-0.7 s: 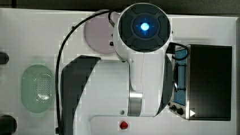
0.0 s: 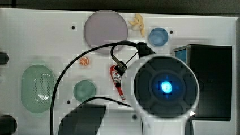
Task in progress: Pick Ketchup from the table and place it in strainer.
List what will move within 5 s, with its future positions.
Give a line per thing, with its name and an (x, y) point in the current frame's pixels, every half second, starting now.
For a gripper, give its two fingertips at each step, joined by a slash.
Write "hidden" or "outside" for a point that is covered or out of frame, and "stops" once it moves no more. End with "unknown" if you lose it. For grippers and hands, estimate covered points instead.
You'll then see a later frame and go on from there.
red ketchup bottle: (118, 81) (118, 81) (118, 81) hidden hidden hidden hidden hidden (78, 79) (44, 85) (39, 88)
gripper: (144, 92)/(124, 73) (137, 89)/(118, 78) (135, 81)/(117, 78) (131, 76)/(114, 76) (127, 80)/(112, 81) (126, 81)/(113, 82) (126, 78)/(114, 80) (120, 75)/(106, 77) (79, 72)/(64, 74) (45, 88)/(30, 88) (45, 91)/(28, 90)

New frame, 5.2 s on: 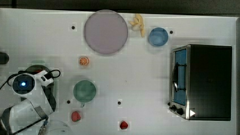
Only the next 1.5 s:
gripper: (47, 90)/(29, 88) (41, 87)/(20, 83) (47, 92)/(22, 82) (107, 75)/(88, 56)

